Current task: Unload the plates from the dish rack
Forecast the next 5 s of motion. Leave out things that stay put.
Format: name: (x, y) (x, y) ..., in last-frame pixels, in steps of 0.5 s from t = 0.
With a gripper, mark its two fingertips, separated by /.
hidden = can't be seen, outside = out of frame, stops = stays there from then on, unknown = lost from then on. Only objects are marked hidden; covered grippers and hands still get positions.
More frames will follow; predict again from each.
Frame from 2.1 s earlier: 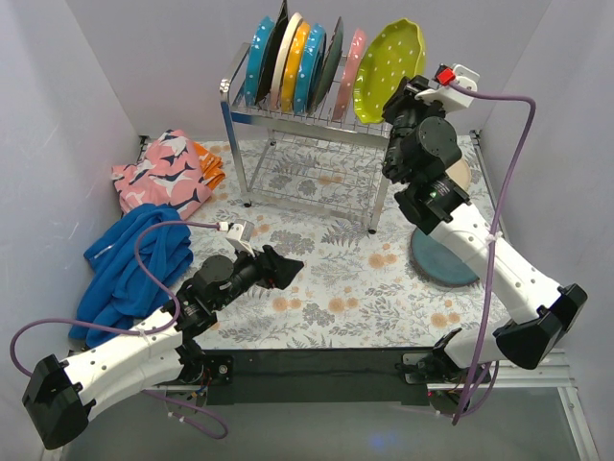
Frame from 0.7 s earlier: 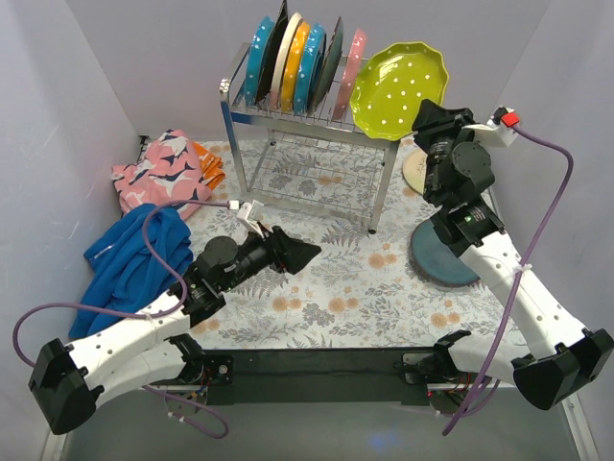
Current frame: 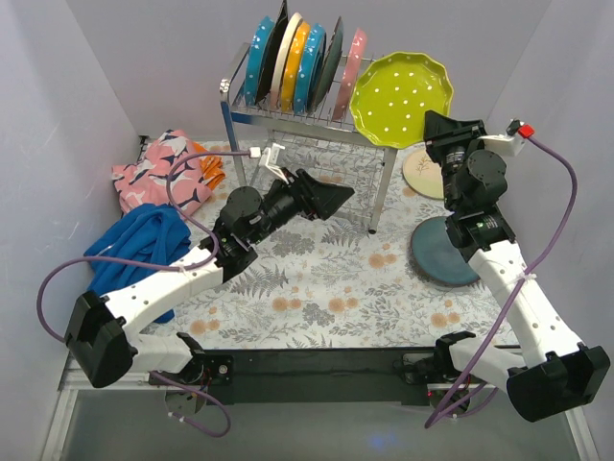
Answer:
green polka-dot plate: (401, 100) (401, 112) (397, 125) (397, 145) (394, 165) (383, 204) (358, 260) (331, 291) (318, 289) (314, 293) (315, 296)
robot's left gripper: (336, 185)/(352, 187) (342, 172)/(357, 175) (348, 170)/(363, 173) (342, 178)/(356, 184) (320, 193)/(333, 201) (284, 206)/(303, 209) (268, 226)/(289, 224) (264, 234)/(285, 230) (264, 271)/(285, 266) (277, 286)/(285, 284) (280, 289)/(283, 289)
robot's right gripper: (429, 112)/(431, 116) (430, 119)/(431, 123) (429, 131)/(429, 135) (431, 146)/(431, 150) (429, 159)/(430, 161) (415, 193)/(417, 195) (388, 243)/(390, 245) (345, 278)/(348, 279) (337, 270)/(340, 271) (332, 271)/(335, 271) (333, 274)/(336, 275)

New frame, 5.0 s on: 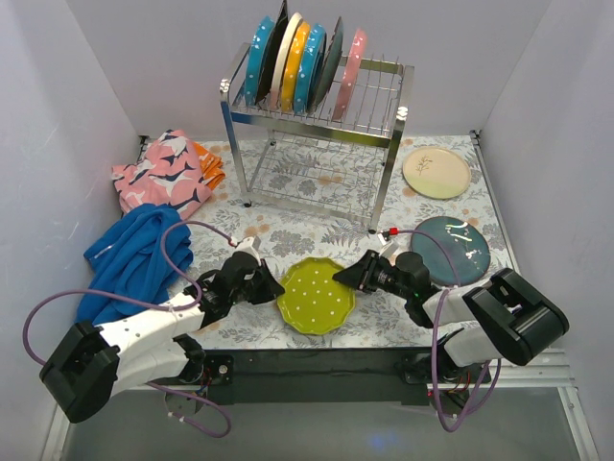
green polka-dot plate: (316, 296) (301, 291) (274, 268) (254, 247) (242, 233) stops
robot's left gripper: (280, 289)/(282, 289) (263, 292)/(266, 292) (241, 277)/(243, 275) (221, 258)/(223, 256) (211, 251)/(213, 248) (203, 241)/(220, 222) (249, 231)/(272, 222) (274, 252)/(295, 251) (269, 247)/(290, 247) stops
robot's right gripper: (334, 274)/(336, 275) (332, 269)/(336, 271) (333, 266)/(338, 266) (342, 264)/(346, 262) (344, 266)/(350, 264) (342, 260)/(353, 256) (328, 215)/(343, 211) (329, 91)/(357, 91) (330, 80)/(359, 81) (333, 91)/(360, 92) (332, 90)/(356, 92)

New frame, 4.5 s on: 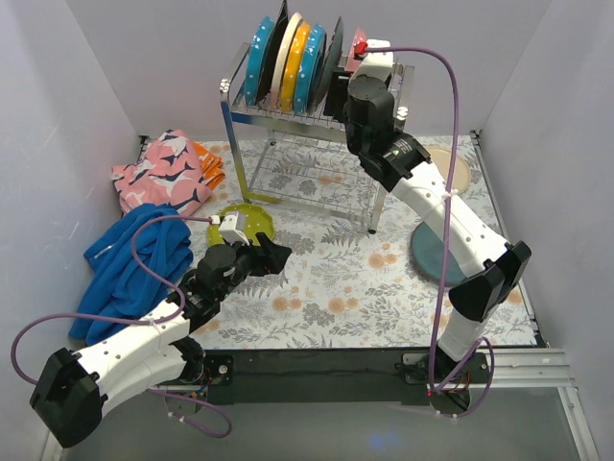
pink polka-dot plate: (349, 75) (349, 75) (349, 75) (349, 75) (350, 74) (353, 68) (357, 58) (362, 69) (370, 76) (379, 83) (379, 95)
robot's left gripper: (268, 248)/(290, 248) (268, 248)/(290, 248) (268, 247)/(290, 247) (268, 247)/(290, 247) (268, 247)/(289, 247) (267, 247)/(289, 247) (267, 247)/(289, 247) (267, 247)/(289, 247) (278, 242)/(298, 241) (297, 200)/(314, 199) (307, 186)/(323, 184)
robot's right gripper: (333, 90)/(359, 92) (333, 89)/(356, 91) (338, 87)/(355, 89) (340, 86)/(351, 87) (339, 85)/(350, 87) (338, 82)/(349, 83) (348, 63)/(359, 65) (375, 58)/(385, 60) (394, 67)/(402, 70) (405, 75)/(412, 79) (406, 86)/(413, 89)

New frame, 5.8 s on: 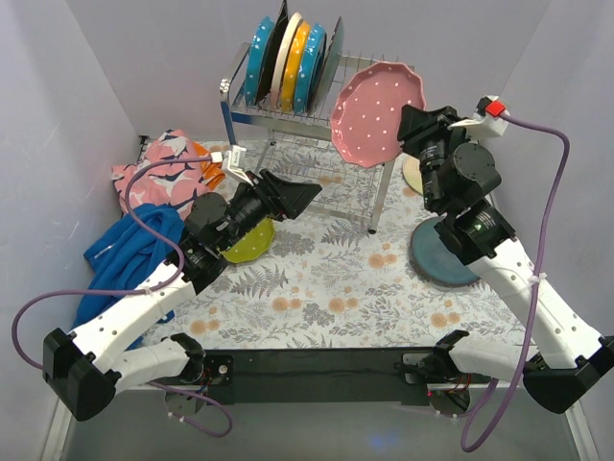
pink polka-dot plate: (377, 114) (365, 153) (343, 225) (341, 257) (335, 268) (328, 276) (327, 286) (324, 289) (265, 234) (242, 224) (239, 221)
robot's left gripper: (305, 184)/(320, 184) (293, 199)/(307, 200) (282, 240)/(294, 242) (280, 272)/(294, 273) (286, 268)/(299, 269) (288, 269)/(300, 269) (294, 279)/(296, 279) (290, 286)/(293, 284) (235, 247)/(238, 243) (216, 241)/(219, 237) (213, 237)/(216, 233)
robot's right gripper: (407, 105)/(413, 108) (393, 141)/(398, 143) (363, 208)/(367, 209) (362, 237)/(365, 237) (351, 246)/(355, 245) (344, 250)/(347, 249) (342, 257)/(344, 257) (351, 243)/(360, 242) (358, 248)/(366, 240) stops

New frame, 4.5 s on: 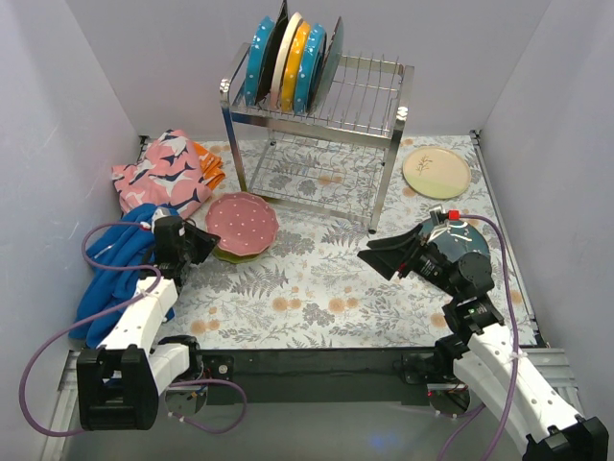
robot's left gripper: (215, 240)/(218, 236) (213, 237)/(216, 234) (215, 248)/(217, 244) (212, 253)/(220, 238) (205, 248)/(214, 232) (208, 241)/(216, 226) (210, 244)/(218, 229) (252, 238)/(269, 227) (268, 251)/(284, 248) (260, 249)/(278, 247) (259, 249)/(276, 246)
robot's right gripper: (359, 250)/(367, 242) (358, 250)/(367, 242) (358, 249)/(367, 241) (358, 248)/(368, 240) (357, 247)/(368, 240) (356, 247)/(367, 241) (356, 245)/(367, 238) (347, 226)/(361, 219) (303, 158)/(327, 149) (317, 66)/(356, 65) (310, 64)/(349, 64)

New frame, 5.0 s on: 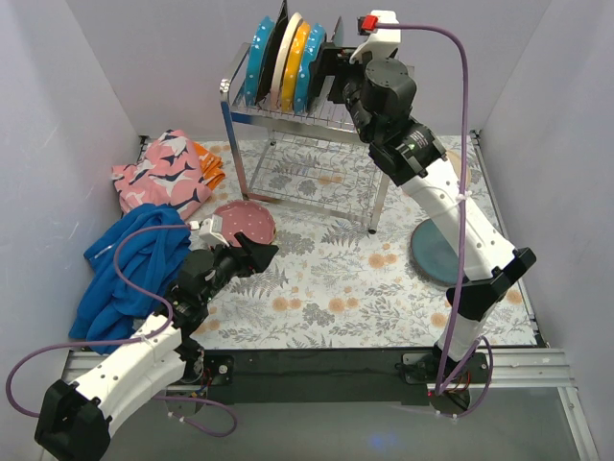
dark grey-green plate: (327, 66) (327, 66) (327, 66) (327, 66) (327, 66) (327, 66) (327, 66) (326, 64) (325, 60) (326, 56) (329, 47)
robot's right gripper: (311, 64)/(350, 63) (310, 64)/(345, 67) (311, 78)/(333, 80) (319, 78)/(333, 80) (323, 74)/(338, 77) (323, 76)/(336, 79) (324, 75)/(335, 77) (328, 74)/(334, 75) (327, 72)/(332, 74) (328, 66)/(333, 67) (332, 56)/(337, 57)

